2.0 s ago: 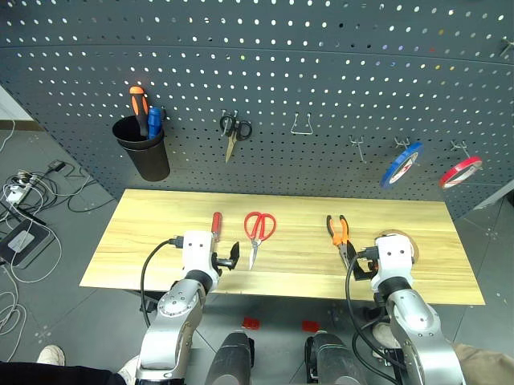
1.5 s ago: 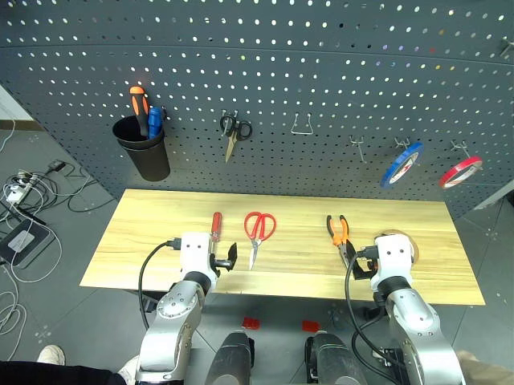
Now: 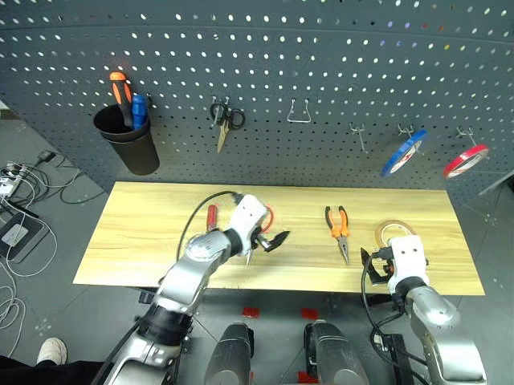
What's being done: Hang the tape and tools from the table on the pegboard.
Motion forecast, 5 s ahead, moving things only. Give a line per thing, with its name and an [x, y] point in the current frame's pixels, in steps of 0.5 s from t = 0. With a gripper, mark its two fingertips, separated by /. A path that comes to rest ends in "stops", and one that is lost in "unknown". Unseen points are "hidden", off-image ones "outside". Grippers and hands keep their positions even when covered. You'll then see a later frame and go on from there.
yellow tape roll: [396, 237] [394, 224] [397, 219] [396, 221] [395, 224] [384, 188] [363, 164] [363, 156] [357, 151] [357, 145] [357, 141]
orange-handled pliers: [339, 230] [336, 219] [339, 214] [339, 214] [338, 214] [337, 220] [338, 229] stops
red scissors: [255, 229] [249, 219] [248, 213] [247, 213] [247, 213] [249, 219] [253, 228] [254, 228] [254, 227] [255, 226] [254, 223]
red-handled screwdriver: [210, 232] [201, 226] [199, 221] [198, 221] [198, 221] [202, 225] [208, 231] stops
left gripper: [258, 211]/[290, 231] [318, 211]/[336, 242] [337, 209]/[358, 238] [337, 202]/[357, 233] [335, 202]/[353, 233] [305, 195]/[328, 218] [294, 184]/[321, 202] [292, 185]/[320, 204] [280, 209]/[304, 232] [266, 230]/[287, 256] [266, 233]/[286, 260]
right gripper: [361, 247]/[410, 247] [361, 234]/[409, 233] [365, 228]/[411, 228] [378, 228]/[397, 228] [376, 227]/[385, 225] [354, 200]/[364, 196] [333, 182]/[344, 177] [336, 180]/[351, 175] [327, 215]/[357, 206] [322, 234]/[361, 224] [326, 225]/[360, 220]

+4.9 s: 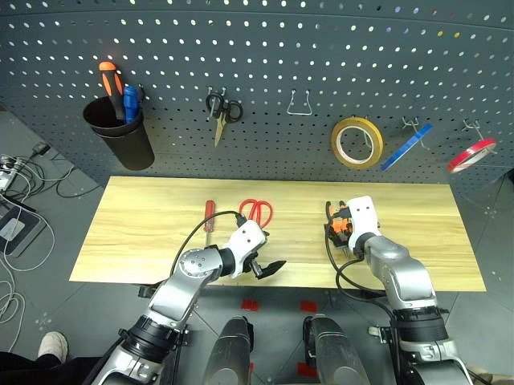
yellow tape roll: [357, 143] [361, 136] [362, 133] [365, 132] hidden hidden [361, 159] [361, 159] [361, 159] [364, 161] [365, 161]
orange-handled pliers: [339, 227] [340, 222] [341, 221] [341, 219] [331, 177] [320, 135] [314, 99] [314, 82] [317, 79] [319, 78] [322, 78]
red scissors: [254, 224] [254, 218] [254, 217] [254, 216] [256, 223] [258, 230] [259, 234] stops
red-handled screwdriver: [208, 229] [207, 224] [206, 222] [206, 221] [210, 228] [213, 235] [215, 239] stops
left gripper: [266, 234]/[286, 261] [266, 230]/[287, 257] [267, 227]/[288, 253] [270, 224]/[291, 249] [264, 205]/[291, 228] [259, 187]/[291, 207] [249, 156]/[285, 172] [243, 139]/[282, 152] stops
right gripper: [326, 225]/[361, 220] [328, 223]/[353, 220] [335, 223]/[348, 221] [337, 222]/[348, 221] [320, 184]/[340, 179] [304, 145]/[332, 138] [296, 107]/[327, 100] [297, 87]/[327, 82] [299, 84]/[329, 80] [301, 82]/[331, 78] [304, 81]/[334, 79]

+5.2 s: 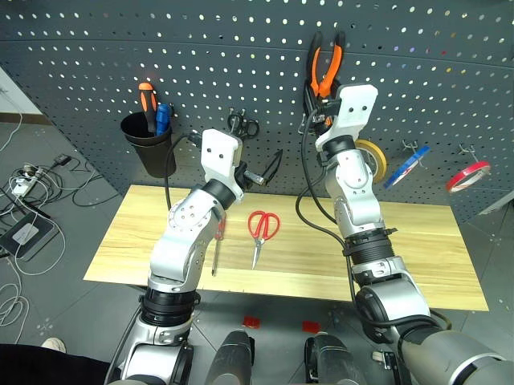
yellow tape roll: [365, 161] [364, 161] [364, 161] [365, 161] [365, 161] [369, 149] [372, 137] [375, 129] [376, 127] [372, 129] [366, 144]
orange-handled pliers: [323, 79] [326, 79] [314, 103] [315, 114] [314, 121] [315, 105] [316, 89] [317, 79] [317, 76] [315, 78] [314, 98]
red scissors: [262, 235] [262, 235] [262, 235] [262, 235] [262, 235] [260, 226] [258, 218] [257, 212] [256, 210] [251, 205] [252, 182]
red-handled screwdriver: [218, 239] [218, 239] [218, 239] [218, 239] [218, 239] [215, 230] [211, 222] [209, 216] [208, 215] [207, 217] [212, 227]
left gripper: [243, 137]/[283, 149] [243, 136]/[284, 148] [242, 137]/[282, 149] [242, 141]/[281, 154] [240, 155]/[278, 168] [233, 183]/[273, 193] [227, 210]/[268, 218] [227, 226]/[262, 231] [243, 225]/[254, 227] [240, 219]/[246, 222] [240, 198]/[246, 201]
right gripper: [306, 82]/[335, 79] [309, 82]/[338, 79] [299, 108]/[326, 104] [294, 126]/[328, 116] [296, 147]/[330, 133] [291, 189]/[318, 167] [286, 231]/[306, 202] [283, 253]/[299, 220] [282, 245]/[300, 215] [285, 233]/[305, 204] [297, 210]/[323, 183]

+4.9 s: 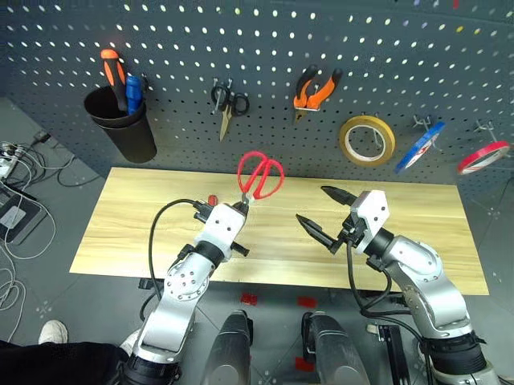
yellow tape roll: [367, 141] [362, 156] [363, 158] [364, 159] [365, 160] [365, 160] [365, 160] [364, 160] [363, 160] [362, 157] [364, 149]
orange-handled pliers: [314, 94] [312, 115] [314, 117] [315, 119] [316, 120] [316, 120] [315, 120] [314, 120] [313, 119] [312, 116] [311, 105]
red scissors: [255, 185] [243, 168] [237, 160] [232, 152] [232, 149] [235, 147] [241, 145] [244, 150] [241, 150] [238, 139] [233, 125]
red-handled screwdriver: [210, 225] [216, 237] [217, 237] [218, 237] [218, 237] [218, 237] [218, 237] [218, 237] [217, 237] [216, 236] [212, 230]
left gripper: [243, 201]/[248, 204] [230, 185]/[237, 188] [227, 178]/[233, 180] [224, 170]/[230, 172] [224, 167]/[230, 168] [227, 166]/[232, 168] [233, 165]/[239, 167] [235, 170]/[241, 171] [218, 183]/[235, 185] [192, 196]/[227, 198] [174, 203]/[219, 205]
right gripper: [296, 214]/[320, 187] [304, 196]/[333, 169] [304, 192]/[334, 166] [305, 188]/[335, 163] [305, 187]/[336, 163] [303, 192]/[333, 166] [301, 194]/[331, 169] [303, 195]/[333, 171] [300, 200]/[329, 174] [293, 209]/[319, 180] [279, 218]/[302, 186]

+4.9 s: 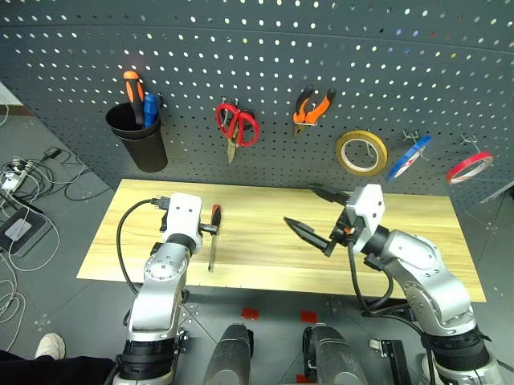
yellow tape roll: [361, 153] [373, 132] [375, 126] [375, 127] [373, 132] [374, 147] [375, 158] [373, 157] stops
orange-handled pliers: [310, 111] [316, 82] [318, 73] [318, 75] [317, 83] [321, 100] [323, 113] stops
red scissors: [235, 130] [224, 103] [220, 96] [223, 97] [229, 103] [237, 117] [244, 128] stops
red-handled screwdriver: [214, 233] [208, 217] [205, 214] [207, 204] [205, 188] [166, 97] [136, 26] [127, 44] [130, 80] [139, 102] [141, 107]
left gripper: [173, 203]/[219, 205] [178, 202]/[220, 204] [195, 208]/[211, 209] [201, 202]/[213, 204] [201, 190]/[208, 192] [161, 93]/[171, 95] [130, 19]/[141, 20] [121, 45]/[133, 45] [124, 79]/[135, 79] [106, 81]/[153, 80] [146, 107]/[198, 111]
right gripper: [284, 217]/[308, 185] [259, 223]/[279, 190] [262, 223]/[281, 191] [265, 212]/[286, 182] [270, 196]/[294, 168] [264, 167]/[294, 140] [258, 145]/[291, 119] [254, 147]/[287, 123] [251, 152]/[284, 128] [252, 153]/[284, 129] [271, 161]/[304, 139]

